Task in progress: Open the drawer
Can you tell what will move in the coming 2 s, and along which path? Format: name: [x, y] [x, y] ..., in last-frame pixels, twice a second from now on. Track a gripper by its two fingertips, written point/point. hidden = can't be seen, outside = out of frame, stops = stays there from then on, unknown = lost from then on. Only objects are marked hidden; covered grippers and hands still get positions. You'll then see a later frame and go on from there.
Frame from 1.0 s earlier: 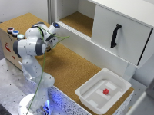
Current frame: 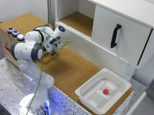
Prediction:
wooden drawer with black handle: [36, 46] [39, 48] [41, 49] [42, 50] [43, 51]
robot gripper: [42, 51]/[44, 49] [44, 52]/[46, 51] [46, 54]/[48, 53] [48, 55]/[50, 54] [49, 56]/[51, 55]

